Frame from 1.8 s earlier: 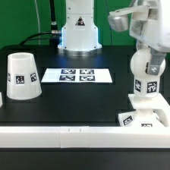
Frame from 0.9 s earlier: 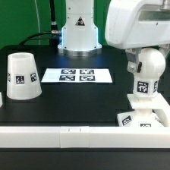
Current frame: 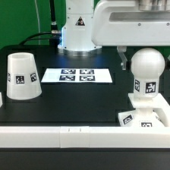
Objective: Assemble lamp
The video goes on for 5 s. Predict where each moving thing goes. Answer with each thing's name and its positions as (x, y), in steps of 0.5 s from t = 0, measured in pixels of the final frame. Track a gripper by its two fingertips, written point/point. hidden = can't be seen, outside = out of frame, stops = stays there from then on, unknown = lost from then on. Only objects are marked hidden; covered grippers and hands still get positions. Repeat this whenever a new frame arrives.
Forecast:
white lamp bulb: (147, 73) (148, 73) (148, 74) (150, 74) (151, 74) (151, 74) (150, 74) (148, 74) (150, 74) (150, 74) (148, 74)
gripper: (130, 69)/(163, 69) (134, 67)/(165, 72) (139, 66)/(165, 74) (136, 65)/outside (134, 68)/outside (136, 72)/outside (142, 73)/(166, 66) (149, 76)/(157, 67) (151, 81)/(147, 69) (155, 80)/(143, 69) (153, 80)/(144, 70)

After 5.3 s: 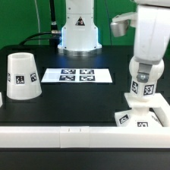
white lamp bulb: (145, 74) (146, 75) (147, 76) (147, 76) (148, 76) (147, 76) (148, 76) (149, 76) (149, 76) (148, 76) (147, 76)
white lamp base: (140, 116) (142, 116) (142, 116) (144, 116) stops
gripper: (143, 79)/(144, 70) (137, 78)/(151, 71) (133, 77)/(156, 73) (130, 75)/(162, 75) (133, 72)/(164, 78) (137, 71)/(162, 80) (133, 72)/(168, 80) (133, 72)/outside (130, 76)/(166, 72) (141, 78)/(163, 69) (143, 80)/(152, 69)

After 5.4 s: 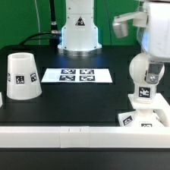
white lamp base: (144, 117) (144, 117) (144, 117) (141, 117) (139, 117) (139, 116) (141, 116) (142, 115) (143, 116) stops
gripper: (152, 81)/(144, 70) (156, 81)/(138, 70) (154, 81)/(138, 71) (141, 81)/(138, 71) (134, 80)/(143, 71) (128, 78)/(149, 72) (126, 75)/(156, 73) (128, 72)/(161, 75) (133, 70)/(163, 77) (131, 68)/(168, 73) (131, 70)/(168, 67)

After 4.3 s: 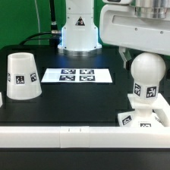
white lamp bulb: (147, 76) (147, 76) (147, 76) (147, 76) (147, 76) (147, 76) (148, 77) (148, 77) (146, 75) (139, 73) (134, 72)
white lamp base: (143, 117) (143, 117) (143, 117) (143, 117) (143, 117) (143, 117) (143, 117) (143, 117) (140, 115) (133, 114) (130, 113)
gripper: (132, 70)/(167, 77) (130, 69)/(168, 69) (132, 72)/(166, 66) (135, 74)/(160, 65) (146, 77)/(152, 66) (153, 78)/(143, 66) (152, 79)/(139, 69) (145, 78)/(143, 68) (136, 75)/(149, 67) (131, 72)/(153, 67) (128, 73)/(155, 67)

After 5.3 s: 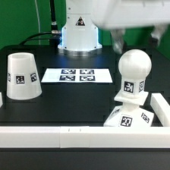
white lamp shade: (23, 77) (23, 77) (23, 77) (23, 77) (23, 77) (23, 77) (22, 78) (21, 78) (34, 69) (50, 57) (60, 48)
gripper: (120, 46)/(147, 42) (96, 34)/(123, 31) (84, 35)/(113, 30) (53, 38)/(82, 32) (28, 36)/(58, 30) (24, 41)/(53, 36) (20, 58)/(48, 52) (22, 64)/(45, 59) (34, 62)/(35, 61) (48, 49)/(50, 49) (72, 25)/(74, 25)

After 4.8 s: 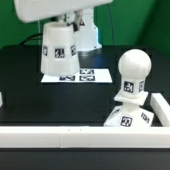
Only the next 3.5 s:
white lamp shade: (59, 50) (61, 46) (83, 26) (105, 23) (126, 20) (135, 32) (134, 55) (134, 78)
gripper: (69, 34)/(71, 33) (72, 27)/(74, 26) outside outside outside (155, 16)/(157, 15) (149, 34)/(151, 34) (141, 37)/(156, 33)

